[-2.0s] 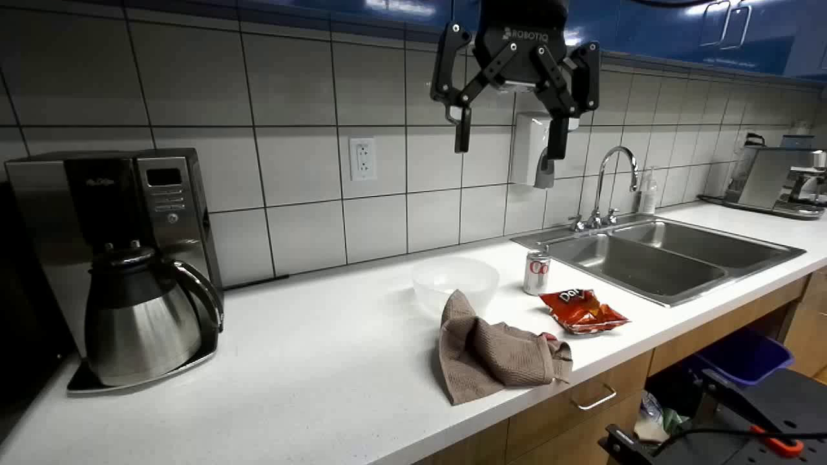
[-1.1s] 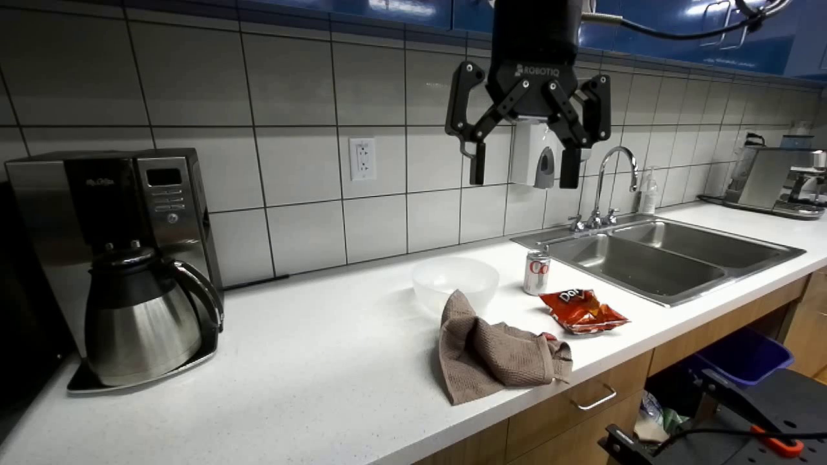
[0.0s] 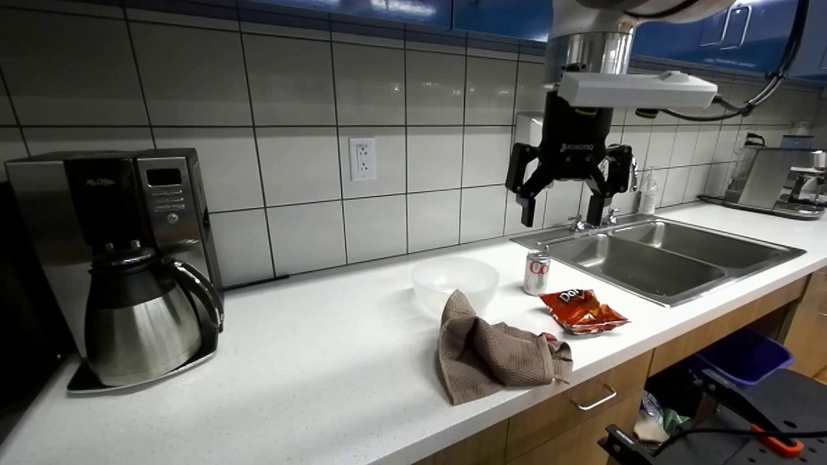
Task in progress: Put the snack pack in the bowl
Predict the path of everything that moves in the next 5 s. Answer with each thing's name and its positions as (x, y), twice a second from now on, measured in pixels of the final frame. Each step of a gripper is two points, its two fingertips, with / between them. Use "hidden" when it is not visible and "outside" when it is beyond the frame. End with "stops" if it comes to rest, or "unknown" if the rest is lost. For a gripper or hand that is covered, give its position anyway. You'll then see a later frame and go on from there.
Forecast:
gripper: (588, 223)/(529, 225) (603, 241)/(550, 243) (621, 264)/(573, 268) (638, 275)/(592, 281) (643, 281)/(597, 287) (620, 296)/(576, 300) (606, 301)/(564, 304) (604, 297)/(561, 299) (606, 290)/(563, 292) (608, 289)/(565, 290) (600, 299)/(579, 300)

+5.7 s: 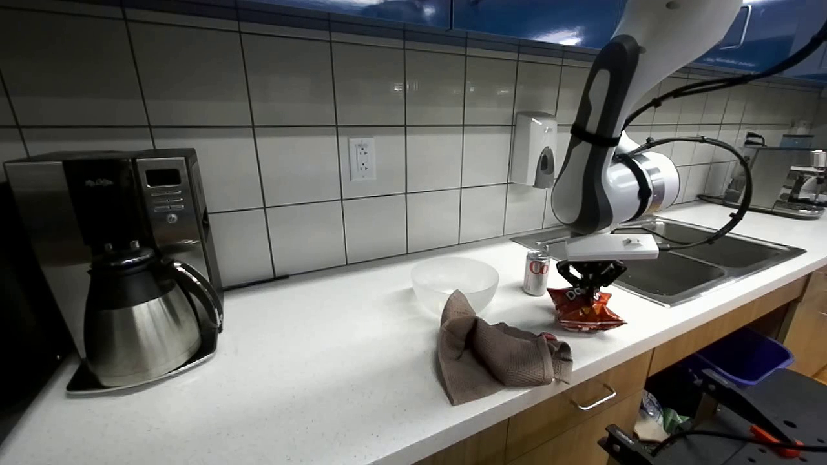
red Doritos snack bag: (585, 310) (576, 276) (552, 253) (508, 245) (475, 248) (457, 261) (456, 274) (455, 285) stops
gripper: (589, 301)/(589, 301) (580, 267)/(579, 267) (566, 239)/(565, 239) (516, 234)/(516, 234) (477, 238)/(477, 238) (460, 255)/(460, 255) (459, 268)/(458, 268) (468, 271)/(449, 268) (485, 254)/(445, 247) (511, 257)/(465, 250) (525, 241)/(477, 233)

